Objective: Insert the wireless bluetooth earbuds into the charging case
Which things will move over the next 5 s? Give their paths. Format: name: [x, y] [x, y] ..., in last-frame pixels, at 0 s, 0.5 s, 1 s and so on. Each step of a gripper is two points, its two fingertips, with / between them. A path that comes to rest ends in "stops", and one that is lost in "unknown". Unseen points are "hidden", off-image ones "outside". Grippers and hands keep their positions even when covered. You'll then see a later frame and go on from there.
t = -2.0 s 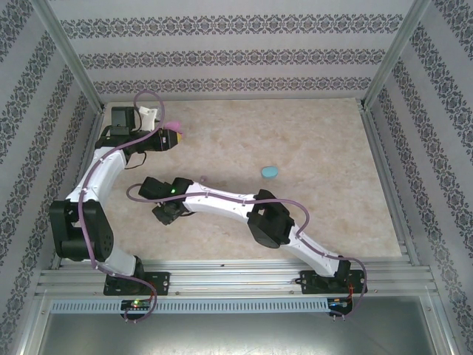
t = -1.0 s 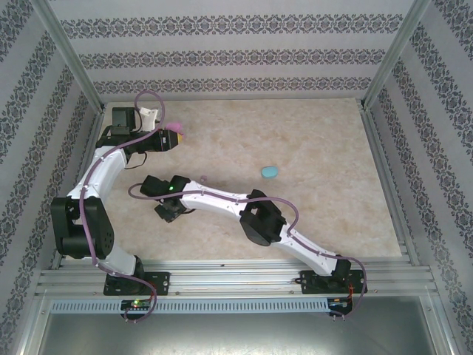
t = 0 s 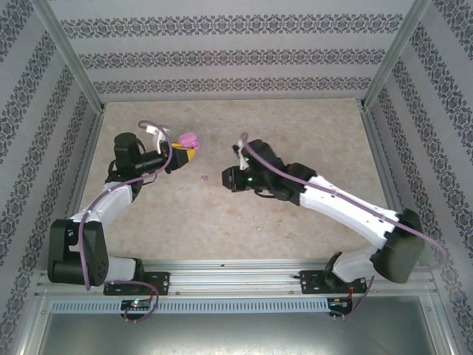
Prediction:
pink charging case: [189, 141] [217, 150] [218, 155] [220, 153] [221, 152] [221, 152] [213, 149] [195, 145] [181, 145] stops
robot's left gripper: [189, 148]/[193, 151] [218, 154]/[220, 160] [221, 156]/[224, 163] [221, 156]/[223, 164] [221, 157]/[224, 164] [221, 158]/[224, 165] [215, 154]/[219, 160] [191, 150]/[197, 153] [178, 152]/[185, 154] stops
robot's right gripper: [223, 179]/[227, 178] [215, 156]/[219, 155] [210, 158]/[213, 157] [211, 157]/[216, 156] [213, 157]/[219, 155] [214, 157]/[219, 155] [218, 158]/[225, 156] [221, 203]/[227, 199] [198, 213]/[201, 211] [209, 216]/[212, 215] [217, 221]/[219, 220]

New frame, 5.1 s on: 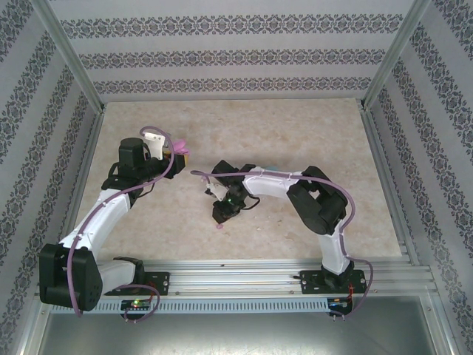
robot's right gripper: [218, 222]/[221, 220] [222, 222]/[229, 220] [223, 218]/[229, 212] [222, 227]/[226, 220] [214, 227]/[219, 222] [213, 235]/[216, 233] [215, 237]/[218, 235] [224, 222]/[228, 220] [221, 216]/[228, 212] [212, 217]/[222, 217] [212, 216]/[220, 216]

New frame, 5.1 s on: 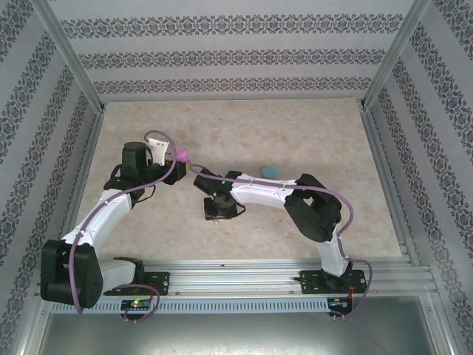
pink charging case: [180, 157] [180, 157] [182, 157] [191, 159] [205, 164] [213, 167] [215, 166] [215, 164] [216, 161] [217, 158] [218, 155]
pink earbud: [216, 221] [216, 221] [216, 221] hidden hidden hidden hidden hidden hidden [212, 164] hidden
robot's left gripper: [180, 164]/[186, 165] [180, 164]/[186, 165] [180, 163]/[186, 165] [186, 163]/[191, 167] [207, 166]/[211, 173] [215, 168]/[218, 176] [216, 169]/[219, 176] [216, 168]/[219, 174] [217, 167]/[220, 173] [218, 163]/[221, 170] [219, 160]/[222, 166]
robot's right gripper: [212, 217]/[220, 217] [211, 218]/[218, 217] [216, 218]/[219, 218] [221, 190]/[223, 191] [217, 175]/[219, 175] [210, 173]/[212, 173] [208, 166]/[210, 165] [207, 164]/[209, 163] [209, 160]/[211, 160] [212, 156]/[214, 155] [214, 158]/[216, 157]

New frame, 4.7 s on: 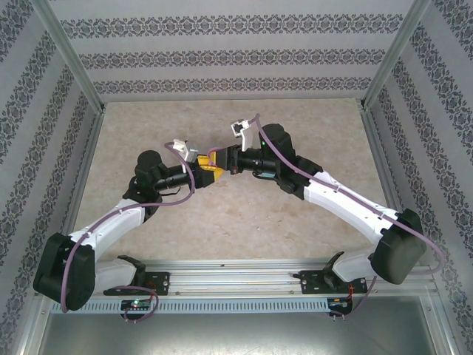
robot's right gripper: [212, 155]/[214, 155] [214, 157]/[216, 156] [210, 157]/[213, 156] [210, 158]/[213, 157] [210, 158]/[214, 157] [211, 159]/[216, 157] [212, 160]/[218, 158] [212, 161]/[219, 159] [214, 160]/[221, 158] [218, 158]/[226, 156] [220, 156]/[227, 155]

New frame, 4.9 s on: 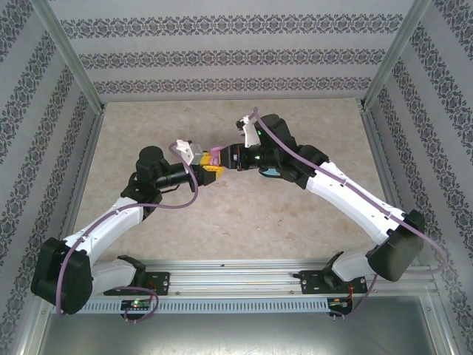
pink charging case: [218, 156] [209, 163] [200, 170] [195, 172] [195, 172] [195, 172] [194, 173] [194, 173] [194, 175] [199, 172] [203, 170]
robot's left gripper: [219, 160]/[222, 167] [212, 160]/[216, 167] [196, 169]/[201, 175] [192, 171]/[197, 177] [191, 171]/[197, 177] [191, 172]/[197, 178] [191, 172]/[196, 178] [191, 172]/[196, 178] [191, 174]/[196, 180] [194, 174]/[199, 180] [201, 169]/[205, 174]
robot's right gripper: [220, 156]/[228, 156] [237, 146]/[243, 148] [214, 170]/[221, 172] [200, 171]/[208, 173] [198, 177]/[208, 179] [194, 174]/[204, 175] [193, 175]/[203, 174] [197, 178]/[205, 177] [200, 178]/[204, 177] [216, 177]/[218, 177] [221, 184]/[223, 183]

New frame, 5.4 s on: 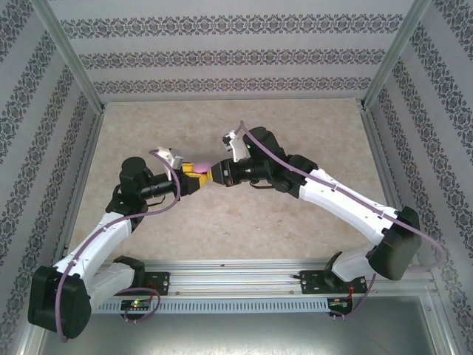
pink charging case: [203, 170] [204, 168] [205, 167] [206, 167] [206, 167] [207, 167] [207, 167] [208, 167] [210, 164] [213, 159] [212, 154]
pink earbud: hidden hidden [202, 172] [203, 172] [204, 172] [204, 172] [204, 172] [205, 171] [207, 167] [210, 162] hidden
pink earbud: hidden hidden hidden hidden hidden hidden hidden [214, 171] [216, 167] [218, 162] hidden
robot's left gripper: [202, 170]/[206, 175] [204, 173]/[207, 179] [206, 173]/[209, 179] [207, 173]/[209, 178] [207, 174]/[210, 179] [208, 174]/[210, 179] [208, 174]/[210, 179] [208, 173]/[210, 178] [210, 167]/[212, 173] [212, 159]/[215, 164] [212, 153]/[215, 159]
robot's right gripper: [210, 174]/[212, 174] [206, 170]/[208, 170] [210, 171]/[212, 170] [211, 172]/[213, 171] [210, 173]/[214, 171] [209, 173]/[215, 171] [210, 173]/[216, 170] [214, 169]/[223, 166] [218, 143]/[230, 147] [214, 152]/[224, 160] [214, 149]/[218, 154]

